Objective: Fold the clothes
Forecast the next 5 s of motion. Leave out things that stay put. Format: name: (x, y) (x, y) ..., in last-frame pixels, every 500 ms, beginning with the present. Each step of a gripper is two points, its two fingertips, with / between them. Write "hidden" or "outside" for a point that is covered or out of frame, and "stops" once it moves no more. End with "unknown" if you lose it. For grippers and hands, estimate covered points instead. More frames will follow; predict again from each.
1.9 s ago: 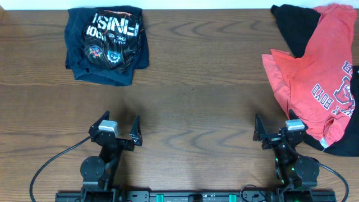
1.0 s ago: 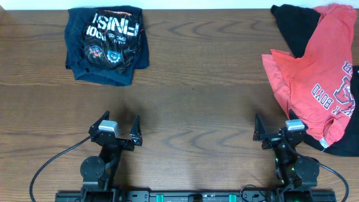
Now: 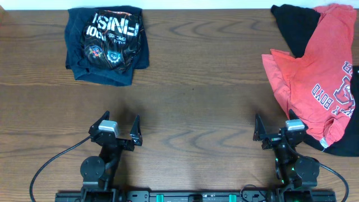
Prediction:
red t-shirt: (317, 76) (317, 76) (317, 76) (317, 76) (317, 76) (317, 76) (317, 76) (317, 76) (317, 76) (319, 75) (293, 74)
robot's left gripper: (110, 112)/(138, 116) (110, 112)/(138, 116) (110, 112)/(138, 116) (112, 110)/(141, 116) (112, 96)/(141, 99) (117, 91)/(144, 92) (123, 97)/(148, 97) (123, 97)/(148, 98) (123, 97)/(148, 98) (123, 95)/(148, 95) (117, 85)/(143, 86)
robot's right gripper: (257, 114)/(288, 110) (257, 114)/(288, 110) (258, 112)/(289, 107) (257, 111)/(289, 104) (255, 88)/(286, 80) (247, 76)/(273, 72) (255, 60)/(280, 59) (278, 72)/(298, 76) (289, 74)/(290, 74) (297, 66)/(297, 66) (265, 50)/(265, 50)

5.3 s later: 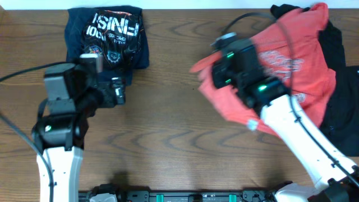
red t-shirt: (278, 74) (245, 77) (245, 80) (249, 80) (266, 87) (269, 88) (268, 88) (268, 88) (268, 88) (265, 85) (245, 84)
robot's left gripper: (94, 81)/(123, 80) (86, 87)/(115, 84) (86, 88)/(115, 84) (90, 87)/(118, 83) (137, 71)/(162, 76) (182, 89)/(203, 102) (202, 93)/(221, 107) (214, 98)/(232, 114) (228, 102)/(235, 109) (209, 99)/(209, 99) (144, 52)/(145, 52)
robot's right gripper: (210, 66)/(210, 66) (185, 86)/(185, 86) (173, 97)/(173, 97) (231, 86)/(231, 86) (324, 104)/(324, 104) (318, 98)/(318, 98) (316, 99)/(316, 99) (316, 99)/(316, 99) (315, 101)/(315, 101) (315, 100)/(315, 100) (321, 72)/(321, 72)

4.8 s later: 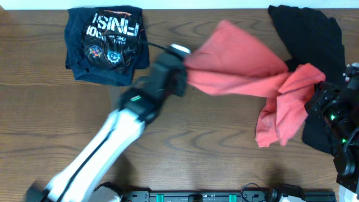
red t-shirt: (259, 79) (224, 91) (196, 108) (209, 127) (210, 102) (203, 84) (201, 89) stops
robot's left gripper: (176, 66)/(177, 66) (113, 59)/(114, 59) (69, 75)/(71, 75) (61, 80)/(62, 80) (110, 38)/(111, 38) (134, 20)/(135, 20) (142, 30)/(142, 30) (141, 30)/(142, 31) stops
robot's right gripper: (319, 81)/(319, 81) (325, 75)/(325, 75) outside outside (316, 51)/(316, 51) (277, 27)/(277, 27) (257, 31)/(266, 30) (247, 37)/(262, 35) (241, 38)/(253, 36) (242, 43)/(249, 43) (253, 45)/(253, 45)

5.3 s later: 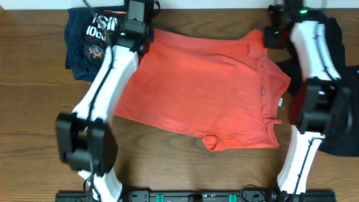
red t-shirt: (201, 91) (201, 94) (201, 98) (201, 102) stops
robot's left gripper: (130, 24)/(131, 24) (124, 45)/(124, 45) (127, 63)/(128, 63) (127, 75)/(128, 75) (120, 76)/(135, 79) (110, 76)/(138, 80) (83, 82)/(120, 80) (76, 111)/(108, 101) (95, 116)/(122, 109) (102, 112)/(125, 109) (116, 105)/(134, 104)
robot's right gripper: (272, 42)/(272, 42) (285, 57)/(285, 57) (282, 73)/(282, 73) (274, 95)/(274, 95) (265, 102)/(269, 103) (265, 93)/(279, 94) (271, 97)/(293, 97) (234, 132)/(254, 133) (227, 154)/(245, 157) (226, 152)/(244, 155) (225, 151)/(243, 154)

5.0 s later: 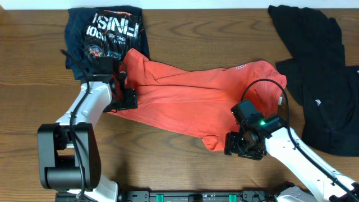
robot's left gripper: (116, 105)/(134, 104) (120, 105)/(134, 104) (124, 105)/(130, 104) (124, 108)/(130, 107) (122, 108)/(128, 108) (123, 109)/(127, 109) (124, 108)/(125, 108) (123, 109)/(126, 109) (124, 109)/(125, 109) (123, 100)/(123, 100) (124, 68)/(124, 68)

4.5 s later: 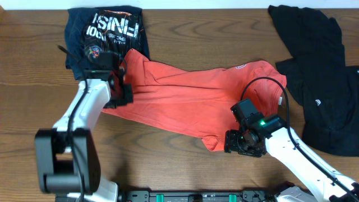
robot's left gripper: (123, 100)/(123, 100) (124, 68)/(124, 68) (142, 69)/(143, 69) (118, 83)/(144, 82) (95, 100)/(122, 95) (98, 116)/(121, 111) (110, 116)/(111, 115) (98, 111)/(112, 107) (101, 109)/(116, 104) (110, 120)/(111, 120) (104, 120)/(104, 120)
robot's right gripper: (225, 147)/(243, 150) (225, 147)/(243, 150) (224, 145)/(242, 148) (220, 141)/(240, 144) (218, 138)/(238, 141) (218, 139)/(238, 141) (220, 139)/(237, 141) (222, 143)/(240, 145) (222, 142)/(240, 145) (225, 145)/(240, 147) (232, 149)/(249, 152)

